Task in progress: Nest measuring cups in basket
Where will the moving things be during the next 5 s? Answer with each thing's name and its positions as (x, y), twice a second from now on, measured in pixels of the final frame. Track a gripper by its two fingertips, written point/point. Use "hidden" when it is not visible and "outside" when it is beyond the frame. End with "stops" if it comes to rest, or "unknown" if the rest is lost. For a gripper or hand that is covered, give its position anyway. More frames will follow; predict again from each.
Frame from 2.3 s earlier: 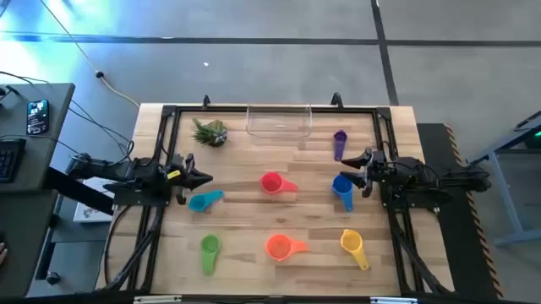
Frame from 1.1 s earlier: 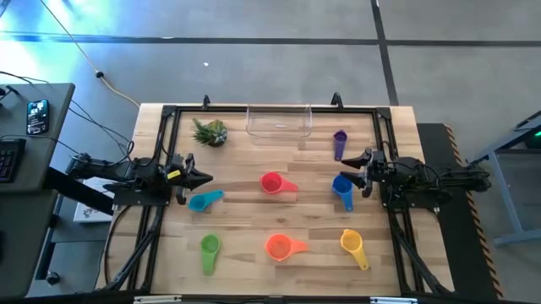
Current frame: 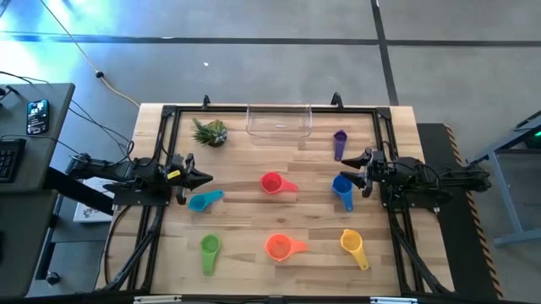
robot's left gripper: (213, 179)/(213, 179) (213, 177)/(213, 177) (213, 177)/(213, 177) (213, 177)/(213, 177) (211, 170)/(211, 170) (205, 157)/(205, 157) (223, 146)/(224, 149) (249, 145)/(250, 153) (269, 161)/(269, 168) (269, 173)/(268, 180) (268, 180)/(266, 186)
robot's right gripper: (340, 172)/(341, 162) (340, 172)/(341, 162) (340, 172)/(341, 162) (340, 170)/(341, 161) (340, 169)/(341, 161) (344, 158)/(344, 153) (348, 154)/(347, 149) (358, 147)/(357, 140) (351, 150)/(352, 142) (336, 161)/(339, 152) (334, 164)/(337, 155)

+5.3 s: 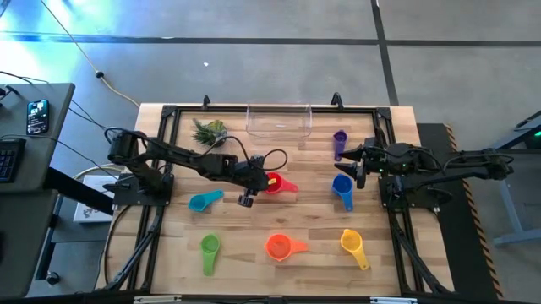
red measuring cup: (277, 183) (277, 182) (276, 181) (276, 179) (276, 178) (275, 176) (273, 174) (277, 179) (285, 198) (284, 219) (288, 234)
robot's left gripper: (267, 183)/(265, 189) (267, 185)/(265, 191) (268, 186)/(266, 191) (270, 187)/(270, 187) (270, 185)/(270, 187) (269, 183)/(268, 189) (268, 184)/(268, 184) (274, 191)/(274, 191) (279, 211)/(279, 211) (276, 235)/(276, 235) (280, 249)/(280, 249)
robot's right gripper: (334, 164)/(337, 155) (334, 165)/(337, 155) (334, 165)/(337, 155) (334, 165)/(337, 155) (334, 165)/(337, 156) (334, 163)/(337, 154) (334, 163)/(338, 154) (334, 162)/(338, 153) (335, 153)/(341, 147) stops

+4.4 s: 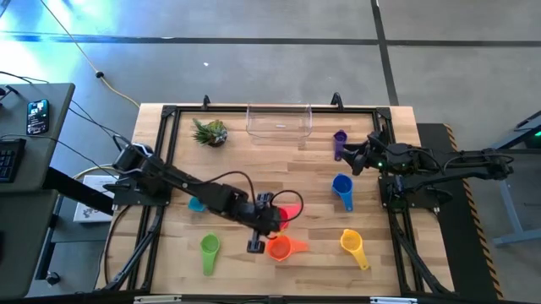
red measuring cup: (283, 215) (288, 233) (286, 239) (285, 240) (285, 241) stops
robot's left gripper: (277, 230)/(277, 230) (279, 248)/(279, 248) (279, 253)/(279, 253) (277, 253)/(277, 254) (276, 252)/(275, 254) (275, 247)/(273, 252) (272, 226)/(271, 231) (260, 205)/(259, 210) (255, 187)/(256, 191) (254, 177)/(255, 181) (254, 175)/(255, 179)
robot's right gripper: (336, 151)/(342, 146) (336, 150)/(342, 146) (334, 152)/(340, 148) (334, 152)/(339, 148) (334, 152)/(339, 148) (333, 153)/(339, 149) (330, 163)/(333, 158) (329, 174)/(331, 169) (331, 171)/(337, 162) (335, 183)/(343, 173) (333, 190)/(341, 180)

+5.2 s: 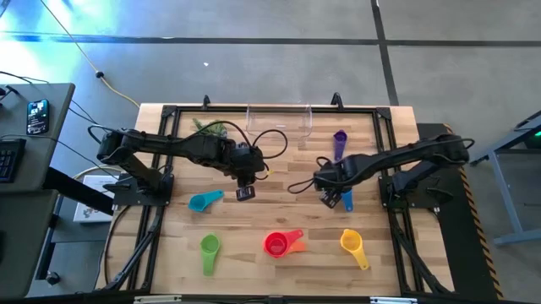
blue measuring cup: (343, 190) (343, 190) (343, 190) (342, 191) (325, 194) (306, 201) (289, 218) (283, 228) (282, 236) stops
robot's left gripper: (254, 175)/(255, 179) (255, 175)/(255, 179) (255, 174)/(255, 178) (253, 174)/(253, 179) (245, 175)/(246, 180) (245, 181)/(246, 185) (233, 200)/(234, 204) (227, 214)/(227, 219) stops
robot's right gripper: (332, 193)/(341, 184) (331, 195)/(338, 186) (333, 192)/(335, 190) (334, 193)/(334, 193) (315, 196)/(315, 196) (303, 209)/(303, 209) (288, 231)/(288, 231) (284, 239)/(284, 239) (286, 248)/(285, 248) stops

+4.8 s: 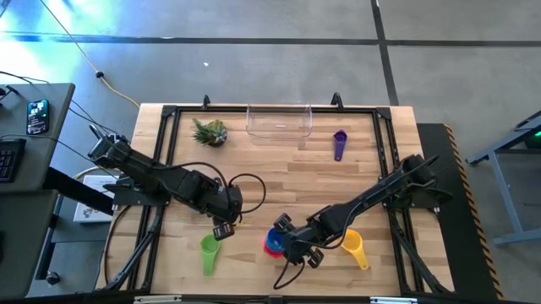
yellow measuring cup: (354, 247) (354, 247) (354, 247) (354, 247) (354, 247) (354, 247) (354, 247) (354, 246) (352, 243) (348, 238) (320, 225)
robot's right gripper: (286, 247)/(286, 247) (287, 249)/(285, 247) (285, 245)/(283, 242) (296, 237)/(297, 233) (327, 249)/(329, 245) (345, 250)/(347, 247) (345, 251)/(350, 244) (345, 250)/(349, 243) (343, 247)/(345, 244) (341, 239)/(341, 239) (313, 228)/(313, 228)

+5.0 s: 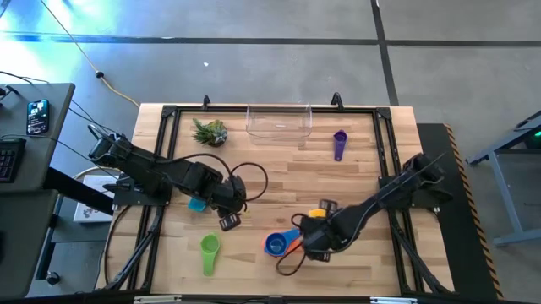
yellow measuring cup: (322, 225) (292, 222) (282, 233) (281, 237) (281, 240) (281, 241) stops
robot's left gripper: (231, 205)/(233, 209) (231, 205)/(233, 209) (232, 202)/(234, 206) (232, 201)/(235, 205) (232, 201)/(235, 205) (232, 201)/(235, 205) (232, 201)/(235, 205) (232, 203)/(234, 207) (232, 203)/(234, 207) (230, 207)/(232, 211) (224, 218)/(226, 223)
robot's right gripper: (315, 229)/(315, 229) (290, 230)/(290, 230) (283, 242)/(283, 242) (284, 247)/(284, 247) (284, 250)/(284, 250) (284, 251)/(281, 249) (288, 226)/(287, 223) (296, 225)/(296, 222) (300, 236)/(300, 234) (296, 242)/(296, 239) (294, 238)/(294, 235)

